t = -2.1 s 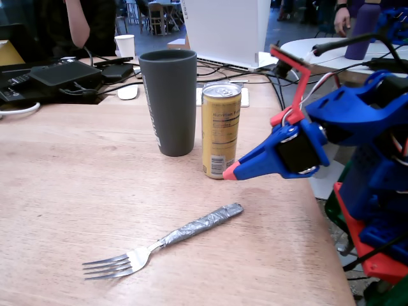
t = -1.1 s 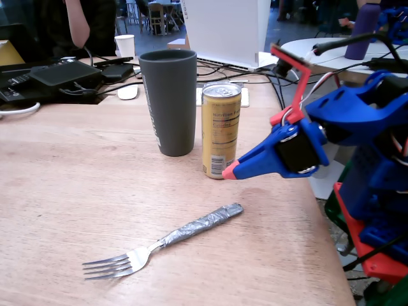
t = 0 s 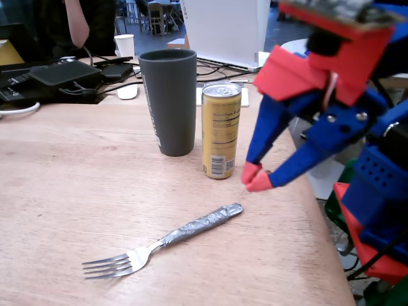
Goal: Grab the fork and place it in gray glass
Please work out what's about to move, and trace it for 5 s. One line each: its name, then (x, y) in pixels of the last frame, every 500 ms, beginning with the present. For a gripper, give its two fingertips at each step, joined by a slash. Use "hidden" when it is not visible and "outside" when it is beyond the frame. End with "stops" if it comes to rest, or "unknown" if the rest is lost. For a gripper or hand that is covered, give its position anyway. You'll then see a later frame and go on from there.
metal fork with taped handle: (164, 242) (164, 242) (164, 242) (164, 242) (164, 242) (165, 246) (166, 253) (166, 254) (164, 245) (156, 189) (115, 64)
gripper: (255, 188)/(255, 188) (263, 216)/(263, 215) (223, 219)/(217, 212) (216, 207)/(204, 187) (192, 214)/(178, 187) (182, 227)/(169, 201) (182, 249)/(169, 219) (177, 249)/(164, 219) (177, 248)/(175, 243) (193, 207)/(190, 202) (96, 33)/(95, 27)

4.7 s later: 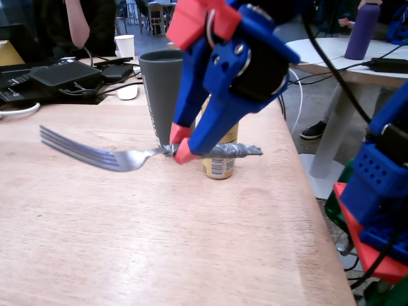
metal fork with taped handle: (151, 152) (91, 5) (127, 4) (149, 3) (149, 25) (161, 48) (174, 71) (181, 85) stops
gripper: (182, 157)/(180, 151) outside outside outside (142, 27)/(145, 25) (143, 35)/(149, 31) (140, 34)/(157, 26) outside (161, 199)/(152, 162) (200, 187)/(200, 164) (219, 178)/(219, 178)

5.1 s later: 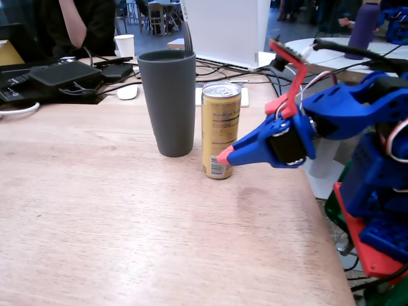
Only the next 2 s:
gripper: (220, 161)/(220, 161) (233, 170)/(233, 170) stops

